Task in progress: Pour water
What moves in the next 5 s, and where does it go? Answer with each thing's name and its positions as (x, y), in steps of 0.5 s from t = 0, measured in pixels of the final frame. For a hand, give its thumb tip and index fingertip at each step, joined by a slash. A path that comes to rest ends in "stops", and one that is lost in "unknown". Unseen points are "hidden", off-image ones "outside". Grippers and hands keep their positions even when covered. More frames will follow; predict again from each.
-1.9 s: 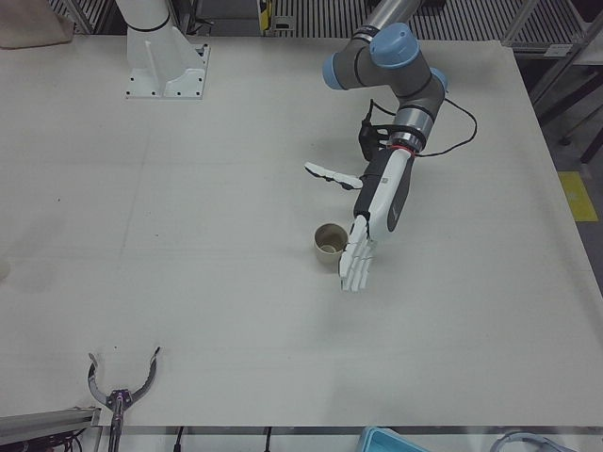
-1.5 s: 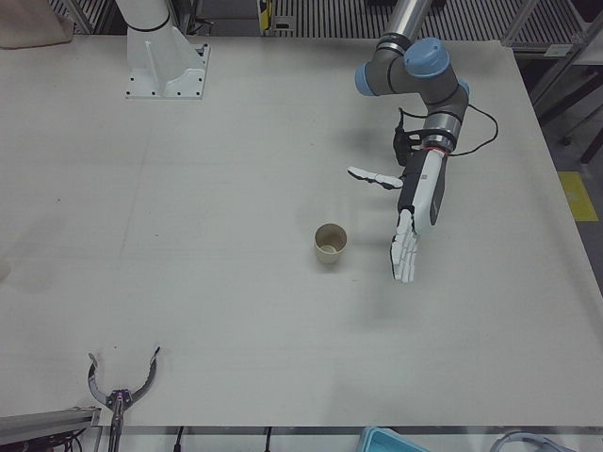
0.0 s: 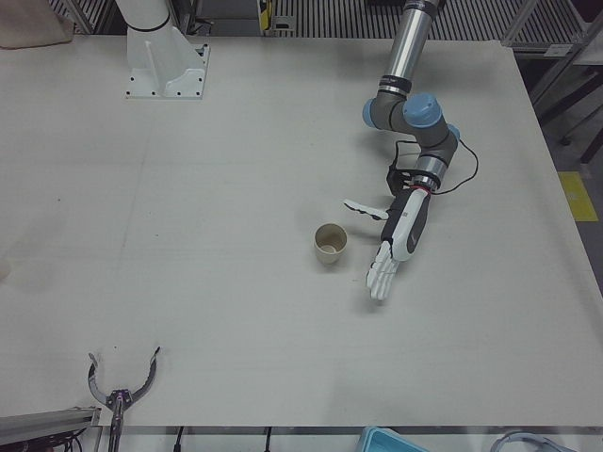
beige cup: (330, 243) (330, 243) (329, 243) (328, 243) (327, 243) (326, 243) (323, 240) (318, 232) (313, 225) (313, 221) (317, 222)
right robot hand: (345, 202)/(368, 285) (331, 202)/(351, 287) (323, 207)/(336, 284) (315, 212)/(321, 280) (310, 218)/(312, 274) (307, 225)/(311, 264) (303, 227)/(309, 254) (297, 218)/(303, 246) (290, 210)/(297, 238) (290, 207)/(298, 235) (293, 207)/(302, 236)

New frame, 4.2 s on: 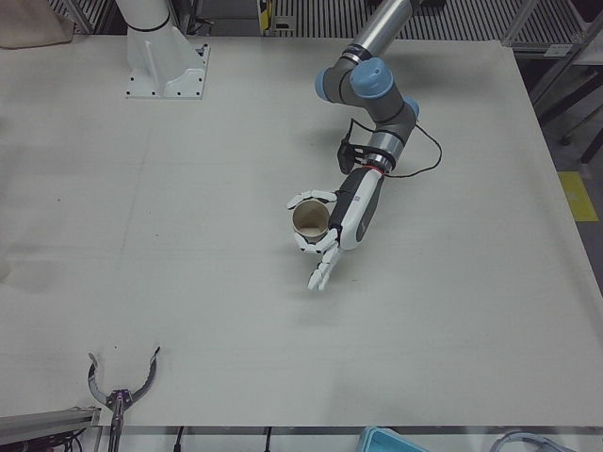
beige cup: (311, 221) (315, 221) (318, 222) (320, 223) (321, 223) (324, 222) (328, 220) (317, 221) (296, 222) (265, 221) (170, 199)
right robot hand: (287, 206)/(295, 234) (292, 207)/(300, 235) (294, 208)/(303, 236) (296, 209)/(305, 236) (297, 208)/(306, 236) (300, 207)/(309, 235) (305, 206)/(314, 233) (293, 206)/(302, 234) (273, 207)/(280, 236) (243, 205)/(247, 235) (154, 180)/(146, 215)

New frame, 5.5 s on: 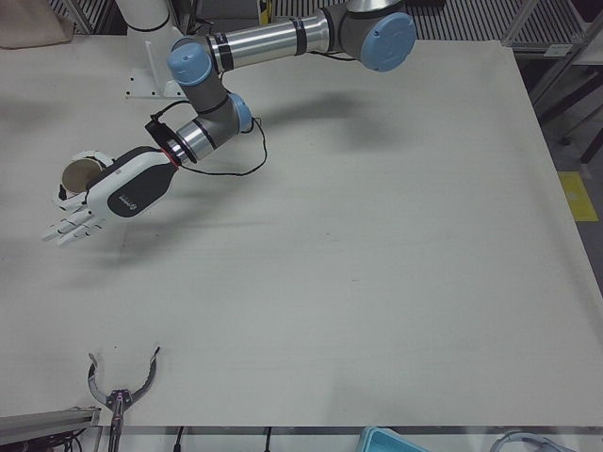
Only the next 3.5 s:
beige cup: (84, 179) (64, 167) (49, 160) (55, 172) (144, 216) (231, 242) (309, 257) (373, 269)
right robot hand: (73, 158)/(54, 198) (53, 147)/(31, 184) (39, 140)/(14, 176) (43, 151)/(21, 189) (126, 196)/(118, 230) (211, 226)/(212, 257) (289, 244)/(295, 274) (352, 260)/(363, 288)

